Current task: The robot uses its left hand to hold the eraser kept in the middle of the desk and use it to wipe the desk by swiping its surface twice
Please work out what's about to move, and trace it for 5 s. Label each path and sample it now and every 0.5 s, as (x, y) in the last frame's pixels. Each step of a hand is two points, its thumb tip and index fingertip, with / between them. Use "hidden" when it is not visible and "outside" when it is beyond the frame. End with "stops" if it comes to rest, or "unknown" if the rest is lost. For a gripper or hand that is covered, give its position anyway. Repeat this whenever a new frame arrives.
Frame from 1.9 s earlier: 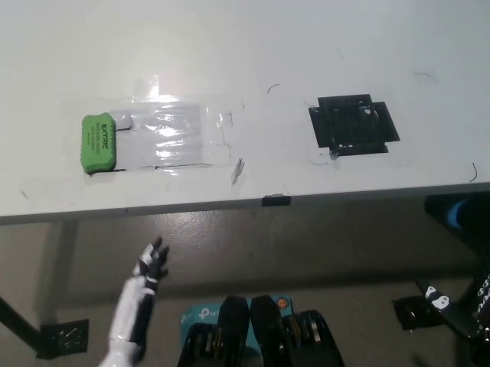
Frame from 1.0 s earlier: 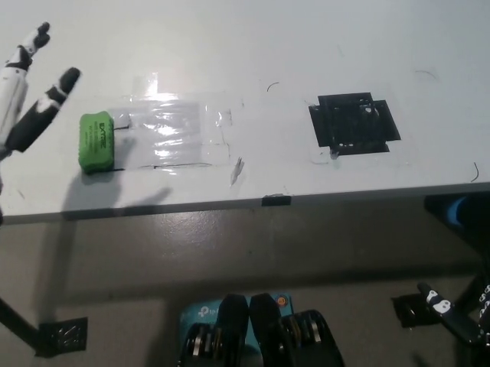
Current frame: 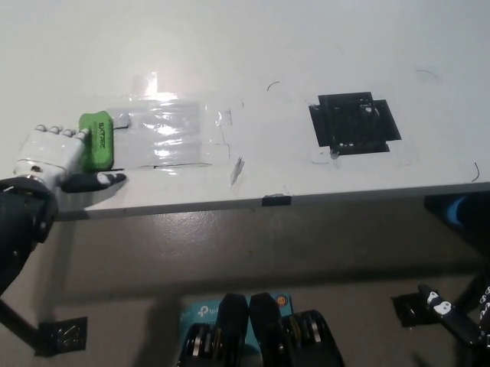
green eraser: (98, 143) (94, 145) (114, 145) (124, 144) (122, 144) (122, 144) (119, 144) (115, 141) (118, 143) (121, 142) (129, 136)
left robot hand: (123, 177)/(87, 131) (122, 181)/(82, 137) (141, 182)/(101, 137) (152, 180)/(116, 132) (179, 164)/(150, 103) (189, 182)/(162, 123) (183, 197)/(153, 143) (181, 184)/(145, 138) (184, 174)/(145, 134) (185, 168)/(147, 132) (202, 168)/(159, 130)
right robot hand: (422, 287)/(488, 265) (423, 284)/(488, 264) (423, 284)/(488, 264) (425, 284)/(488, 264) (429, 288)/(488, 269) (429, 288)/(488, 269) (427, 288)/(488, 269) (428, 287)/(488, 269) (431, 286)/(488, 269) (433, 285)/(488, 269) (434, 281)/(488, 266)

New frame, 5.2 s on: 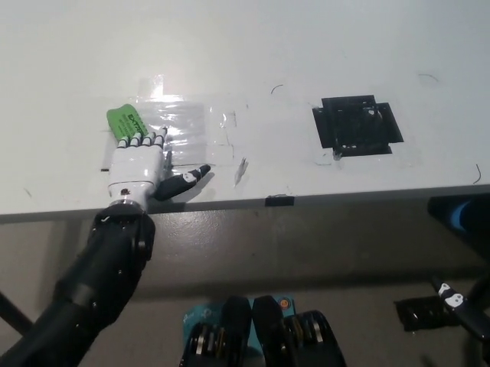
green eraser: (132, 133) (186, 131) (305, 147) (322, 149) (282, 140) (191, 132) (134, 142) (95, 153) (96, 159) (88, 163) (96, 161)
left robot hand: (208, 167)/(165, 128) (265, 165)/(220, 128) (378, 207)/(341, 155) (389, 217)/(357, 160) (346, 195)/(313, 146) (259, 164)/(221, 127) (203, 169)/(163, 135) (165, 180)/(124, 144) (162, 177)/(120, 137) (124, 65)/(53, 27) (149, 222)/(115, 182)
right robot hand: (435, 280)/(488, 265) (430, 271)/(488, 256) (450, 255)/(488, 245) (463, 249)/(488, 241) (469, 248)/(488, 242) (473, 257)/(488, 249) (475, 260)/(488, 253) (478, 263)/(488, 255) (480, 268)/(488, 259) (480, 279)/(488, 267) (472, 278)/(488, 268)

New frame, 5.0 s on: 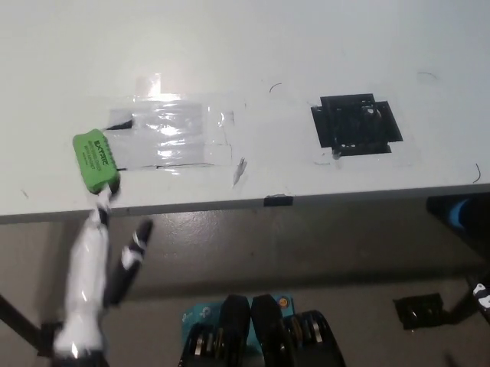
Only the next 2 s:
left robot hand: (149, 222)/(115, 182) (157, 266)/(147, 245) (143, 279)/(134, 245) (149, 287)/(137, 253) (151, 289)/(137, 254)
right robot hand: (472, 278)/(488, 268) (471, 275)/(488, 266) (465, 271)/(488, 262) (457, 276)/(488, 264) (451, 280)/(488, 265)

